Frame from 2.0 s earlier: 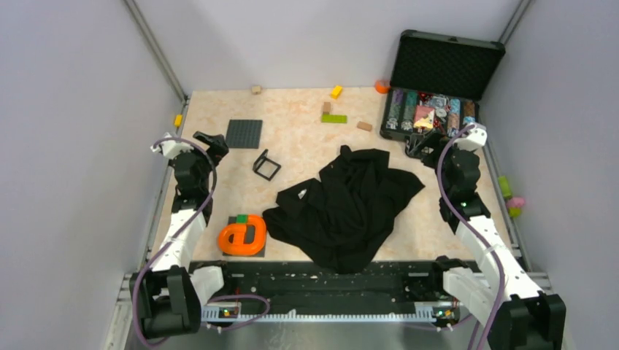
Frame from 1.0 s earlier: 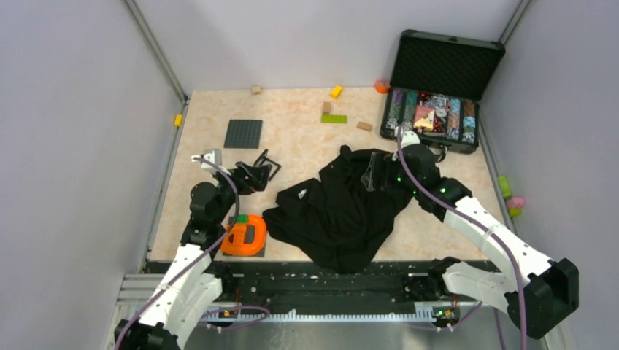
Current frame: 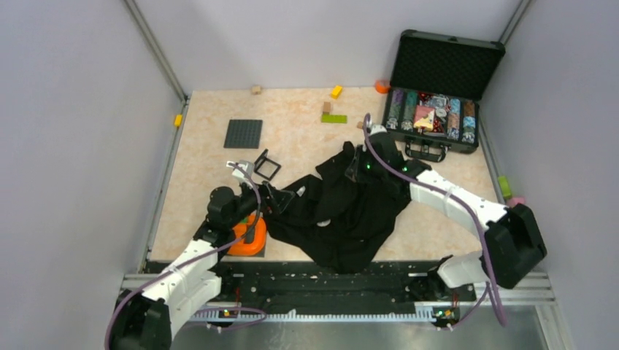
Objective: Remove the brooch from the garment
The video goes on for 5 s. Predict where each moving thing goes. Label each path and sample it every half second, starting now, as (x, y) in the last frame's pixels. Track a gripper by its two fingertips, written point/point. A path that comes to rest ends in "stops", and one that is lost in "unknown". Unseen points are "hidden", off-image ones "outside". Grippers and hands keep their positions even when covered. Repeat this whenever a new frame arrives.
black garment: (341, 208) (339, 198) (337, 194) (336, 190) (336, 192) stops
round brooch: (323, 222) (321, 195) (320, 190) (318, 187) (318, 186) (321, 188) (325, 184) (327, 182) (325, 185) (323, 185) (319, 182)
robot's left gripper: (276, 188)/(293, 193) (278, 187)/(298, 193) (296, 171)/(316, 179) (314, 177)/(315, 177) (317, 172)/(317, 172) (319, 172)/(319, 172) (323, 166)/(323, 166) (324, 166)/(324, 166) (326, 167)/(326, 167) (326, 166)/(326, 166) (307, 151)/(321, 156)
robot's right gripper: (347, 173)/(347, 173) (324, 141)/(324, 141) (319, 139)/(319, 139) (319, 133)/(320, 133) (338, 153)/(352, 153) (344, 179)/(359, 176) (338, 189)/(347, 179) (329, 188)/(333, 175) (327, 189)/(327, 183) (325, 187)/(325, 187) (322, 184)/(322, 184)

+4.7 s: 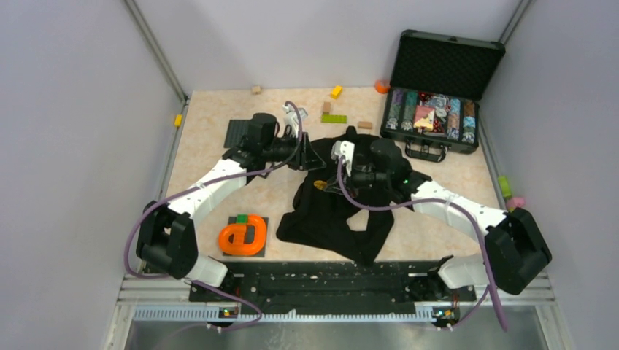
round brooch: (321, 185) (317, 180) (315, 174) (314, 174) (313, 176) (312, 178) (312, 180) (314, 182) (316, 185) (316, 183) (317, 177)
robot's left gripper: (320, 163)/(325, 164) (293, 149)/(309, 158) (299, 165)/(314, 191) (305, 164)/(316, 188) (314, 169)/(318, 182) (315, 177)/(315, 177) (315, 179)/(315, 179) (319, 184)/(319, 184) (321, 186)/(321, 186) (321, 184)/(321, 184) (318, 175)/(324, 193)
robot's right gripper: (324, 188)/(324, 188) (320, 183)/(320, 183) (318, 174)/(318, 174) (317, 175)/(317, 175) (316, 180)/(316, 180) (317, 176)/(318, 183) (335, 161)/(341, 158) (326, 188)/(328, 174) (321, 188)/(321, 182) (319, 185)/(319, 181) (321, 176)/(321, 176)

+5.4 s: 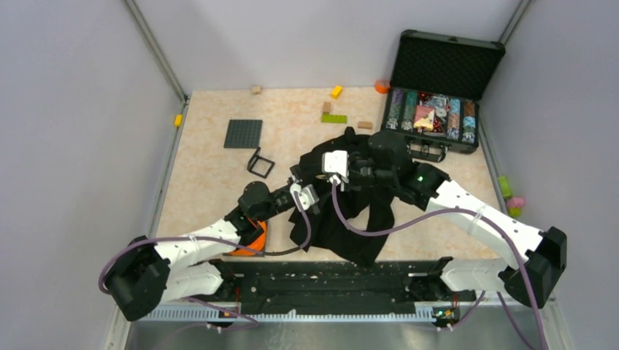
round brooch: (322, 177) (326, 174) (327, 175) (326, 178) (325, 180) (324, 180) (323, 181) (322, 182) (322, 179) (315, 168) (310, 153)
robot's left gripper: (320, 165)/(332, 190) (321, 179)/(321, 179) (311, 168)/(326, 196) (316, 162)/(330, 191) (323, 171)/(329, 186) (327, 176)/(329, 186) (326, 178)/(327, 183) (326, 182)/(326, 183) (325, 181)/(325, 181) (313, 164)/(313, 164) (314, 155)/(314, 155)
robot's right gripper: (324, 176)/(324, 176) (329, 172)/(329, 172) (333, 175)/(333, 175) (327, 177)/(327, 177) (327, 181)/(327, 181) (326, 181)/(326, 181) (324, 182)/(324, 182) (323, 183)/(323, 183) (328, 174)/(331, 161) (333, 172)/(336, 162) (326, 161)/(328, 153)

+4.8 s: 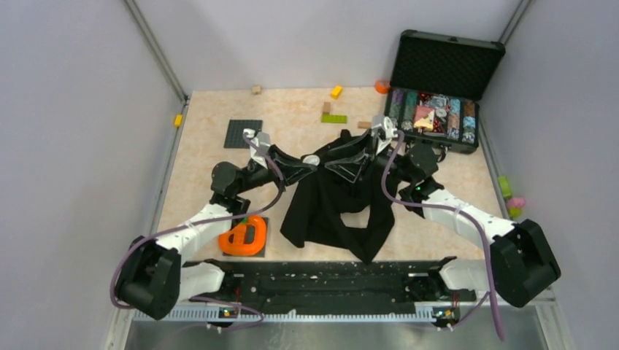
round brooch: (310, 161) (308, 141) (309, 137) (309, 136) (310, 136) (310, 135) (309, 134) (309, 135) (309, 137) (309, 138) (310, 149)
robot's left gripper: (316, 166)/(316, 166) (313, 142)/(313, 142) (313, 142)/(313, 142) (315, 143)/(315, 143) (316, 142)/(316, 142) (314, 141)/(314, 141) (314, 141)/(314, 141) (314, 142)/(314, 142) (315, 144)/(315, 144) (316, 144)/(315, 145) (307, 148)/(308, 157)
robot's right gripper: (326, 163)/(329, 154) (326, 146)/(327, 142) (323, 139)/(324, 137) (320, 136)/(320, 134) (320, 136)/(320, 134) (323, 138)/(322, 135) (315, 142)/(315, 139) (315, 140)/(314, 139) (315, 138)/(314, 137) (314, 138)/(314, 138) (314, 146)/(314, 146)

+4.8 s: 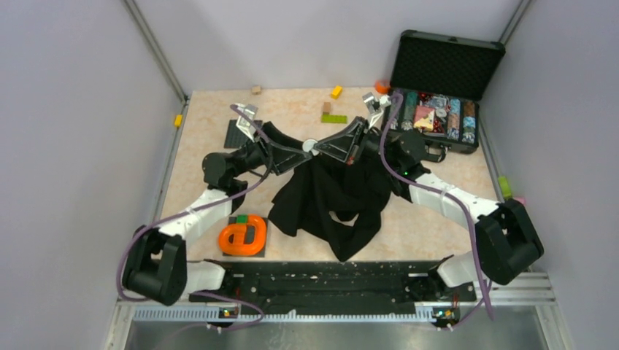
robot's left gripper: (311, 145)/(310, 154) (305, 155)/(307, 160) (304, 153)/(308, 160) (307, 152)/(309, 158) (307, 153)/(308, 156) (309, 155)/(309, 155) (306, 155)/(307, 156) (298, 144)/(305, 154) (295, 164)/(302, 176) (312, 177)/(312, 177) (310, 179)/(310, 179)
robot's right gripper: (315, 145)/(315, 145) (314, 152)/(314, 152) (314, 152)/(314, 152) (313, 153)/(313, 153) (309, 154)/(309, 154) (311, 155)/(311, 155) (312, 158)/(312, 158) (311, 160)/(311, 160) (310, 156)/(310, 156) (310, 156)/(310, 156) (316, 154)/(316, 154)

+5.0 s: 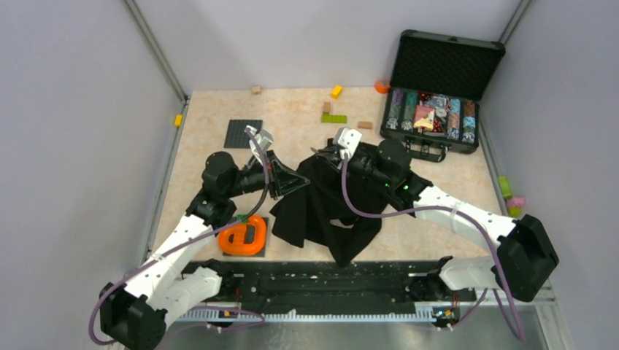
round brooch: (316, 152) (328, 136) (337, 122) (328, 147) (325, 152) (323, 151) (321, 151) (320, 152) stops
robot's left gripper: (310, 180)/(310, 180) (310, 189)/(310, 189) (302, 181)/(313, 194) (299, 155)/(307, 169) (311, 148)/(314, 162) (317, 148)/(319, 158) (321, 151)/(322, 156) (323, 151)/(325, 158) (318, 152)/(319, 159) (318, 157)/(318, 159) (315, 153)/(315, 156)
robot's right gripper: (317, 153)/(317, 153) (346, 126)/(346, 126) (340, 123)/(340, 123) (332, 147)/(332, 147) (329, 150)/(329, 150) (328, 148)/(328, 148) (325, 149)/(325, 149) (323, 152)/(323, 152) stops

